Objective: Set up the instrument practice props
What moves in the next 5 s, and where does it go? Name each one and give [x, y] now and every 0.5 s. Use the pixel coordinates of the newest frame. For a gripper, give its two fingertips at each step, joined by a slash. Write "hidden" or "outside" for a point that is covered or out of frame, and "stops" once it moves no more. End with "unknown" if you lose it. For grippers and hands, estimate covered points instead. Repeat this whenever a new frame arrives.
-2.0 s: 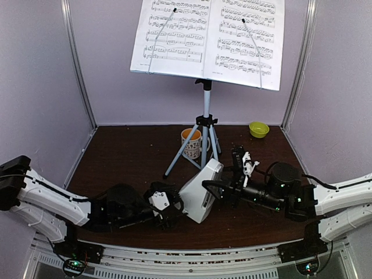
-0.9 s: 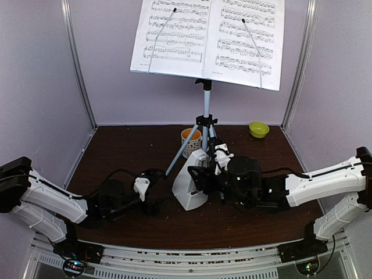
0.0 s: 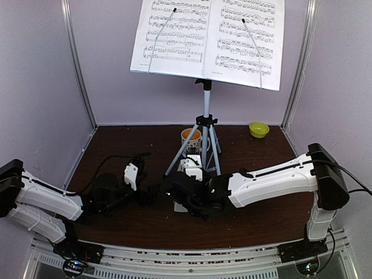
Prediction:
white metronome: [186, 189] [185, 189] [185, 189] [178, 191] [172, 191] [173, 192] [174, 191] [177, 193] [181, 196] stops
clear plastic metronome cover: [185, 184] [185, 184] [185, 184] [175, 185] [167, 186] [167, 186] [168, 186] [171, 188] [174, 190] stops
robot's left gripper: [147, 173]/[163, 183] [146, 173]/[162, 183] [145, 171]/[160, 180] [145, 174]/[159, 183] [150, 168]/[162, 179] [163, 168]/[176, 180] [170, 169]/[180, 177] [178, 172]/[188, 185] [173, 169]/[183, 181] [175, 174]/[183, 184] [175, 175]/[182, 184]
robot's right gripper: [179, 173]/[196, 174] [181, 183]/[206, 182] [183, 193]/[202, 188] [176, 203]/[193, 198] [166, 209]/[180, 201] [183, 179]/[198, 173] [190, 173]/[207, 167] [189, 170]/[207, 164] [185, 167]/[202, 163] [184, 171]/[198, 168] [183, 172]/[196, 169]

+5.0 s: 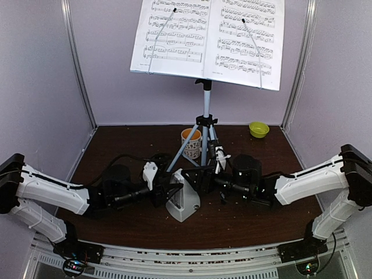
clear plastic metronome cover: [176, 191] [173, 192] [171, 192] [158, 186] [139, 174] [127, 179] [128, 182] stops
robot's left gripper: [175, 175]/[182, 184] [173, 175]/[179, 186] [169, 180]/[175, 191] [159, 172]/[165, 182] [133, 152]/[141, 156] [124, 162]/[133, 164] [125, 167]/[140, 169] [138, 172]/[146, 175] [158, 186]/[163, 189] [163, 192]/[167, 194] [165, 189]/[170, 191]
robot's right gripper: [183, 172]/[196, 169] [182, 173]/[194, 170] [182, 174]/[193, 170] [181, 174]/[193, 170] [180, 174]/[194, 168] [185, 169]/[200, 163] [192, 185]/[207, 177] [195, 197]/[203, 192] [191, 195]/[195, 193] [189, 187]/[194, 185] [193, 181]/[201, 178]

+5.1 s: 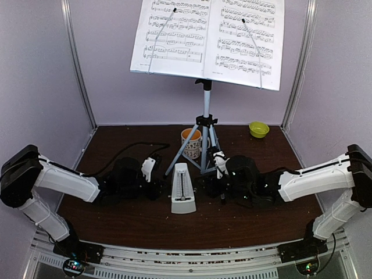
robot's left gripper: [165, 182]/[170, 185] [162, 178]/[169, 182] [162, 178]/[169, 182] [162, 178]/[168, 182] [163, 178]/[169, 182] [163, 176]/[170, 180] [164, 175]/[170, 179] [164, 175]/[170, 179] [163, 174]/[169, 178] [162, 173]/[168, 177] [144, 158]/[151, 160]
robot's right gripper: [196, 180]/[206, 176] [187, 184]/[203, 176] [178, 181]/[192, 175] [183, 178]/[191, 175] [183, 179]/[191, 175] [185, 177]/[191, 174] [189, 180]/[195, 177] [182, 185]/[199, 177] [176, 176]/[197, 169] [196, 176]/[215, 170] [217, 176]/[236, 171]

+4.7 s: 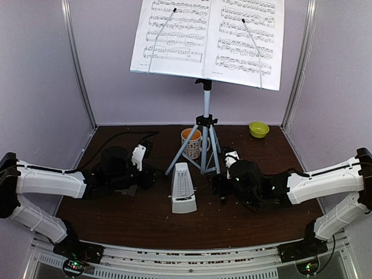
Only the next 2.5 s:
robot's left gripper: [157, 168]/[163, 171] [124, 151]/[131, 152] [107, 131]/[116, 131] [104, 132]/[123, 135] [105, 143]/[125, 144] [108, 152]/[127, 151]
robot's right gripper: [208, 177]/[227, 172] [225, 164]/[245, 162] [249, 142]/[269, 143] [265, 133]/[283, 136] [261, 144]/[277, 148] [258, 151]/[272, 155]

